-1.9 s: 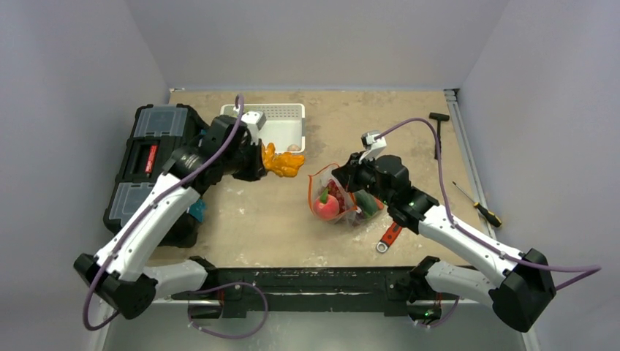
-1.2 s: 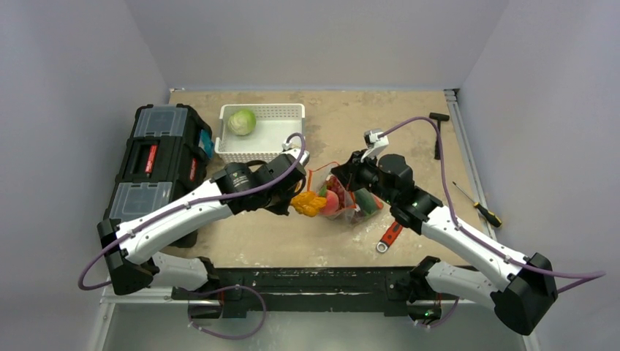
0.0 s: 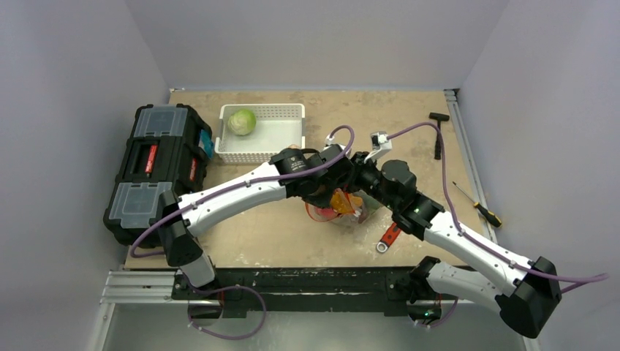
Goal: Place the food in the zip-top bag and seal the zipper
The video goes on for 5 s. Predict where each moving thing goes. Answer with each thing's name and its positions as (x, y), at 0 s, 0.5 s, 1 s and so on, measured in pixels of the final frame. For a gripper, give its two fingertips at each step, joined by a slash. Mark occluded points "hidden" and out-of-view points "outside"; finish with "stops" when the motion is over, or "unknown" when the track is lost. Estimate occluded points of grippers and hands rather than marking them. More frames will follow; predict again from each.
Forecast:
small pale garlic bulb: (294, 147) hidden hidden (294, 147) (294, 147) (294, 147) (294, 147) (292, 147) (296, 149) (317, 177) (333, 196)
robot's left gripper: (322, 203)/(324, 204) (312, 196)/(328, 203) (287, 183)/(310, 193) (259, 150)/(284, 149) (273, 136)/(290, 131) (284, 144)/(298, 141) (288, 151)/(300, 148) (288, 152)/(298, 150) (281, 136)/(291, 135) (315, 189)/(325, 192) (331, 194)/(341, 197)
robot's right gripper: (326, 169)/(327, 169) (324, 175)/(325, 175) (329, 172)/(330, 171) (342, 168)/(344, 168) (343, 168)/(344, 168) (342, 168)/(344, 168) (341, 169)/(342, 169) (341, 169)/(342, 169) (339, 170)/(340, 170) (337, 173)/(338, 172) (333, 176)/(334, 176)

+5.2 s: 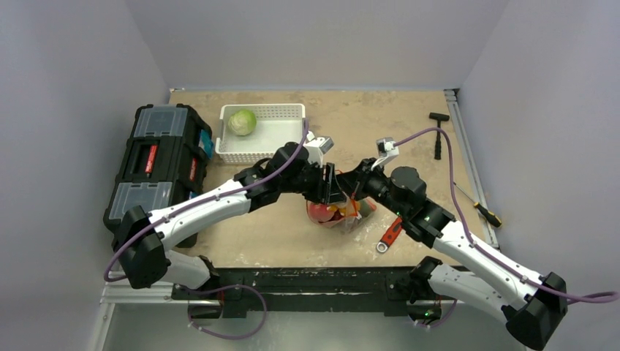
clear zip-top bag with orange zipper: (339, 203) (339, 204) (339, 204) (338, 203) (332, 197) (325, 200) (299, 206) (296, 208) (292, 208) (286, 205) (281, 202)
orange lumpy food piece: (342, 203) (343, 203) (342, 200) (342, 199) (335, 187) (330, 190) hidden (318, 214) hidden hidden hidden
small pale garlic bulb: (336, 199) (337, 201) (336, 198) (335, 198) (342, 191) (335, 202) (308, 207) (304, 216) (301, 214) (300, 212) (297, 209)
red fruit with green leaf: (322, 209) (323, 211) (322, 210) (324, 210) (323, 200) (313, 203) (293, 202) (285, 202) (287, 202) (284, 201) (280, 201)
robot's left gripper: (335, 195)/(345, 198) (321, 187)/(341, 194) (299, 201)/(314, 204) (311, 216)/(316, 217) (312, 205)/(313, 205) (302, 210)/(303, 210) (289, 195)/(290, 195) (276, 200)/(277, 200) (275, 200)/(276, 200) (272, 199)/(273, 198) (265, 198)/(265, 197)
robot's right gripper: (333, 177)/(334, 176) (334, 175)/(335, 175) (333, 176)/(334, 175) (332, 176)/(334, 176) (339, 163)/(341, 162) (326, 174)/(328, 173) (293, 191)/(294, 190) (288, 204)/(296, 193) (303, 224)/(320, 196) (307, 229)/(327, 206) (311, 216)/(312, 214)

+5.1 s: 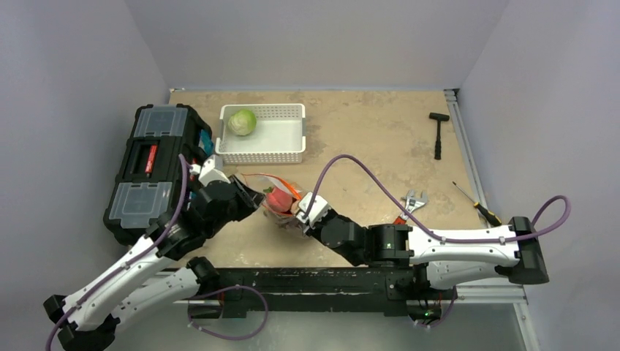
clear zip-top bag with orange zipper: (279, 201) (281, 207) (286, 212) (288, 215) (290, 215) (294, 215) (293, 216) (288, 218) (286, 219) stops
red fruit with green leaf: (279, 201) (280, 207) hidden hidden hidden hidden hidden (282, 221) (281, 222) (281, 223) (281, 232)
robot's left gripper: (259, 197)/(263, 195) (255, 186)/(272, 208) (302, 199)/(300, 232) (308, 205)/(305, 237) (305, 209)/(305, 214) (304, 213)/(304, 214) (302, 214)/(302, 216) (300, 193)/(300, 221) (314, 202)/(310, 217) (306, 213)/(305, 219) (304, 212)/(304, 213)
robot's right gripper: (309, 214)/(311, 212) (307, 218)/(308, 215) (309, 220)/(310, 217) (310, 223)/(311, 221) (314, 218)/(315, 215) (313, 221)/(329, 201) (311, 228)/(322, 208) (313, 218)/(314, 215) (312, 224)/(313, 221) stops

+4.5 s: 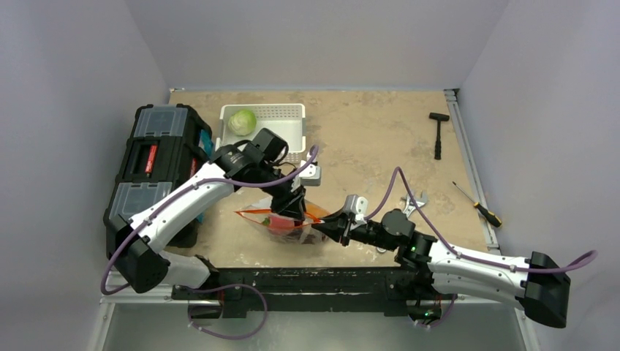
robot's left gripper: (306, 213)/(305, 218) (303, 212)/(304, 213) (304, 204)/(303, 231) (314, 209)/(314, 225) (312, 218)/(312, 221) (307, 218)/(307, 221) (309, 217)/(309, 225) (309, 223)/(309, 228) (304, 218)/(305, 223) stops

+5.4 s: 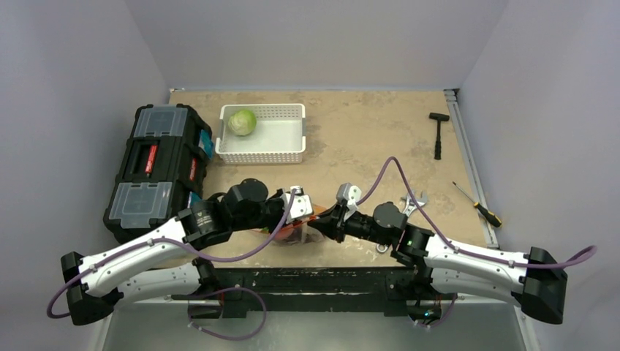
robot's left gripper: (300, 211)/(302, 217) (297, 212)/(299, 230) (299, 215)/(299, 217) (294, 213)/(294, 214) (291, 213)/(291, 214) (292, 216)/(292, 217) (295, 209)/(299, 224) stops
robot's right gripper: (308, 221)/(309, 218) (309, 222)/(311, 219) (309, 220)/(313, 212) (322, 218)/(334, 202) (320, 224)/(325, 207) (306, 222)/(309, 208) (306, 219)/(307, 216) (307, 219)/(308, 216) (316, 222)/(318, 208) (310, 224)/(311, 216) (308, 221)/(309, 217)

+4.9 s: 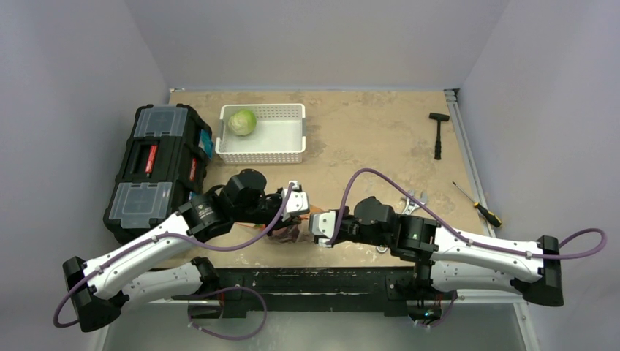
robot's left gripper: (301, 221)/(301, 222) (300, 226)/(300, 227) (297, 232)/(297, 233) (299, 230)/(299, 231) (298, 228)/(298, 232) (295, 209)/(296, 222) (296, 221)/(296, 228) (290, 226)/(290, 227) (292, 226)/(293, 230) (290, 214)/(292, 227) (297, 225)/(298, 231)
robot's right gripper: (309, 221)/(310, 217) (306, 222)/(306, 219) (300, 226)/(300, 223) (299, 231)/(298, 221) (300, 228)/(300, 225) (304, 229)/(304, 227) stops

